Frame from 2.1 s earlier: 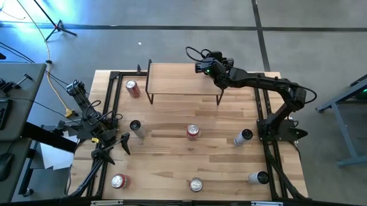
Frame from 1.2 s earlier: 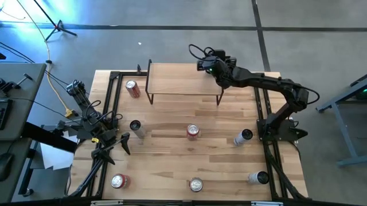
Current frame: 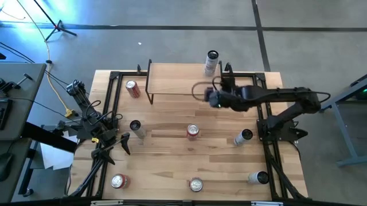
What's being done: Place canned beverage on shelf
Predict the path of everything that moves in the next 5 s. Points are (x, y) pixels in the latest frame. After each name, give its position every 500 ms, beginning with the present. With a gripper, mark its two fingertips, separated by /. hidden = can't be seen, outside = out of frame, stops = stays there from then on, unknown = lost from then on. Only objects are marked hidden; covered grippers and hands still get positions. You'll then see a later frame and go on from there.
robot's right gripper: (208, 89)/(223, 88) (219, 117)/(234, 118) (231, 132)/(247, 135) (235, 139)/(252, 140) (245, 137)/(262, 136) (240, 136)/(256, 134) (239, 137)/(255, 134) (239, 137)/(255, 135) (237, 137)/(253, 135) (239, 138)/(253, 135) (241, 137)/(250, 136)

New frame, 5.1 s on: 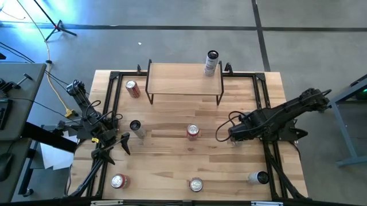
tall silver can with black top: (241, 137) (236, 137) hidden hidden hidden hidden hidden (210, 124) stops
robot's right gripper: (241, 137)/(250, 136) (235, 137)/(245, 136) (224, 131)/(233, 129) (212, 126)/(221, 123) (209, 124)/(218, 122) (208, 125)/(219, 120) (208, 125)/(219, 121) (209, 128)/(221, 125) (209, 135)/(220, 131) (206, 136)/(216, 131) (204, 133)/(214, 127)

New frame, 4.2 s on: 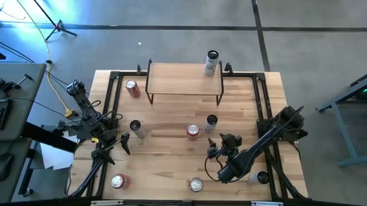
tall silver can with black top: (210, 124) (210, 124) (210, 124) (210, 124) (210, 124) (210, 124) (210, 124) (211, 123) (213, 120) (215, 116) (216, 102)
robot's right gripper: (209, 138)/(220, 134) (204, 133)/(215, 128) (204, 132)/(214, 128) (206, 129)/(217, 125) (206, 125)/(218, 121) (205, 120)/(218, 116) (206, 119)/(218, 116) (207, 119)/(215, 117) (208, 119)/(216, 116) (211, 112)/(220, 109) (213, 95)/(223, 93)

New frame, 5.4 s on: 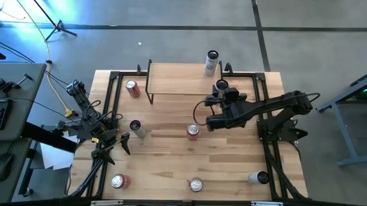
tall silver can with black top: (219, 92) (216, 85) (213, 79) stops
robot's right gripper: (215, 85)/(225, 85) (212, 77)/(222, 77) (207, 73)/(217, 73) (207, 72)/(217, 73) (207, 71)/(217, 72) (207, 71)/(218, 72) (206, 72)/(218, 73) (204, 72)/(220, 74) (207, 78)/(222, 79) (208, 88)/(224, 89) (208, 98)/(224, 98)

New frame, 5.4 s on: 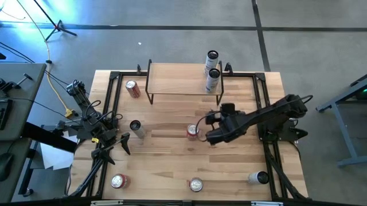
robot's right gripper: (213, 110)/(228, 110) (221, 136)/(234, 136) (222, 154)/(237, 155) (225, 166)/(240, 166) (247, 179)/(263, 178) (261, 182)/(278, 182) (258, 178)/(275, 179) (257, 175)/(274, 177) (255, 173)/(271, 175) (255, 175)/(270, 177) (254, 174)/(265, 175)

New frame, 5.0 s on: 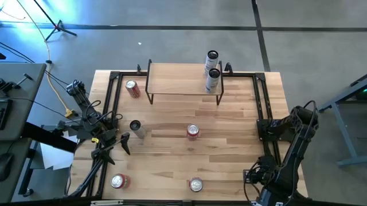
tall silver can with black top: hidden hidden hidden hidden (215, 137) (210, 126) (208, 122) (207, 121) stops
robot's right gripper: (254, 174)/(264, 175) (248, 169)/(259, 170) (235, 158)/(245, 156) (221, 144)/(231, 141) (215, 134)/(225, 132) (208, 120)/(218, 119) (207, 118)/(216, 116) (205, 119)/(214, 117) (201, 116)/(210, 115) (203, 118)/(212, 116) (202, 119)/(214, 117)

